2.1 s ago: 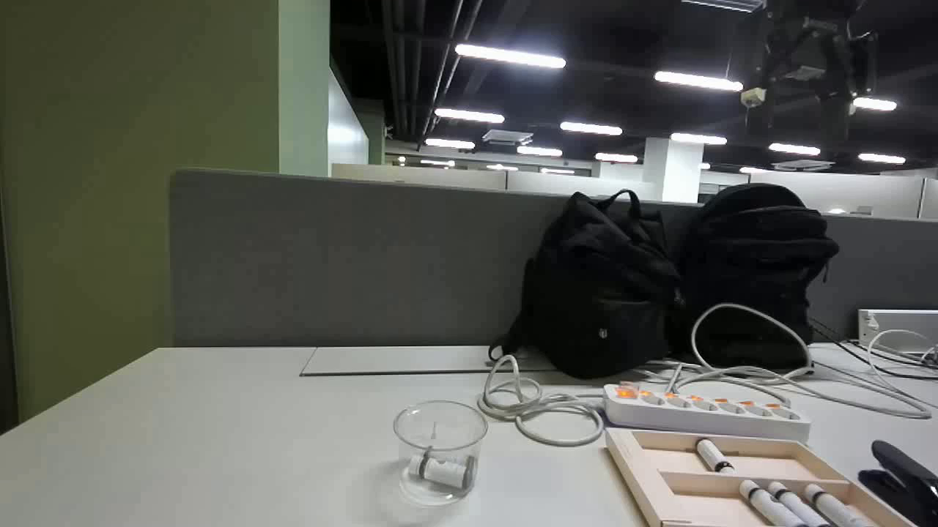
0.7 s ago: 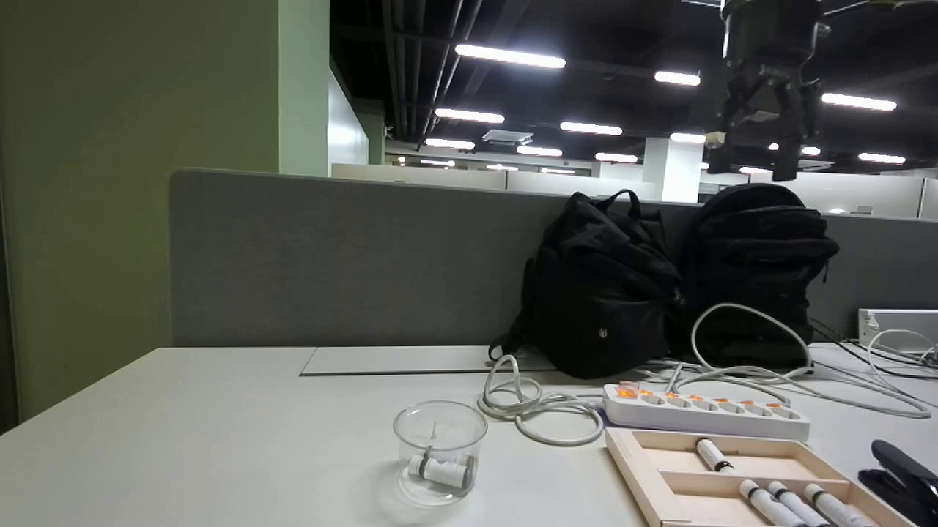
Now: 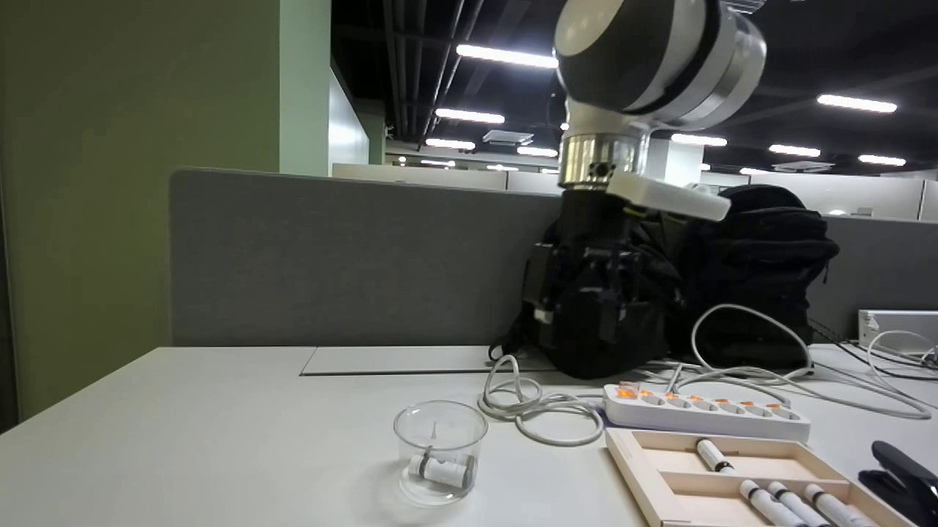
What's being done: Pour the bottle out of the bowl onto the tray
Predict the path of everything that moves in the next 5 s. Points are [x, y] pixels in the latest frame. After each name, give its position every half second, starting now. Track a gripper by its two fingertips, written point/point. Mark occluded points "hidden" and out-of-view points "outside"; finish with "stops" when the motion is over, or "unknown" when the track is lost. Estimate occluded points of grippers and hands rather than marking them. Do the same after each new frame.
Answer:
clear plastic bowl: [440, 452] [440, 452] [440, 452] [440, 452] [473, 443] [522, 429] [571, 415] [594, 372] [585, 316] [591, 260] [635, 243]
small white bottle with dark cap: [443, 471] [443, 471] [443, 471] [443, 471] [474, 462] [522, 447] [570, 432] [590, 388] [586, 332] [590, 276] [633, 259]
small white bottle with black band: [444, 465] [444, 465] [444, 465] [444, 465] [477, 456] [526, 441] [575, 426] [597, 385] [591, 329] [595, 274] [638, 258]
black robot gripper: [548, 348]/[607, 351] [442, 443]/[501, 420] [378, 452]/[428, 425] [383, 460]/[428, 427] [430, 449]/[465, 420] [486, 426]/[507, 408] [542, 403]/[550, 397] [564, 351]/[571, 350] [565, 288]/[572, 289] [579, 231]/[585, 234] [623, 215]/[629, 220]

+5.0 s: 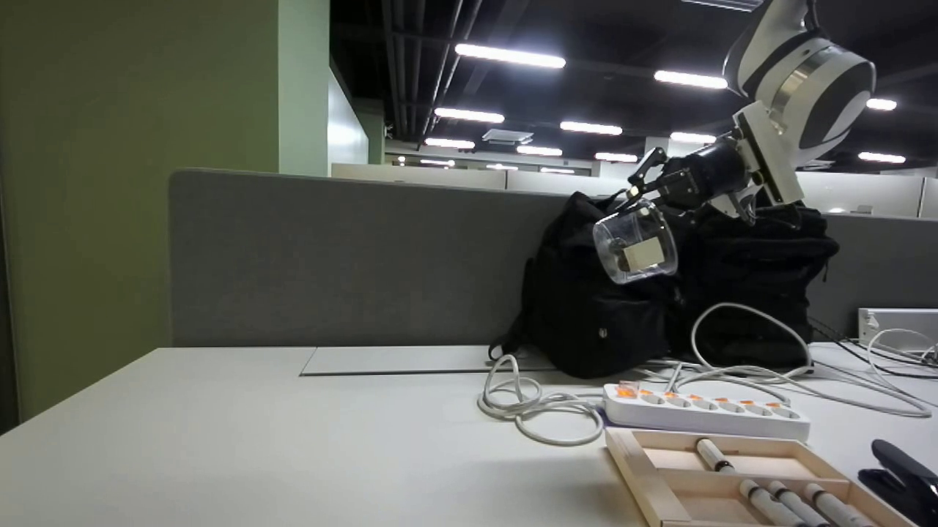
clear plastic bowl: [635, 243] [633, 246] [658, 253] [687, 271] [689, 314] [688, 337] [687, 346] [671, 336] [604, 325] [546, 396] [540, 433]
small white bottle with dark cap: [633, 259] [632, 262] [654, 268] [683, 283] [733, 389] [774, 456] [783, 463] [791, 478] [809, 488] stops
small white bottle with black band: [638, 258] [636, 260] [659, 267] [687, 282] [696, 328] [720, 389] [752, 452] [763, 466] stops
small white bottle with black band: [837, 509] [837, 509] [837, 509] [837, 509] [837, 509] [837, 509] [838, 509] [847, 509] [869, 510] stops
black robot gripper: [623, 215]/[629, 220] [622, 218]/[627, 222] [651, 223]/[657, 228] [688, 239]/[692, 245] [692, 281]/[696, 287] [691, 303]/[695, 309] [692, 311]/[696, 317] [674, 302]/[679, 307] [594, 294]/[601, 298] [521, 367]/[529, 368] [504, 407]/[515, 406]

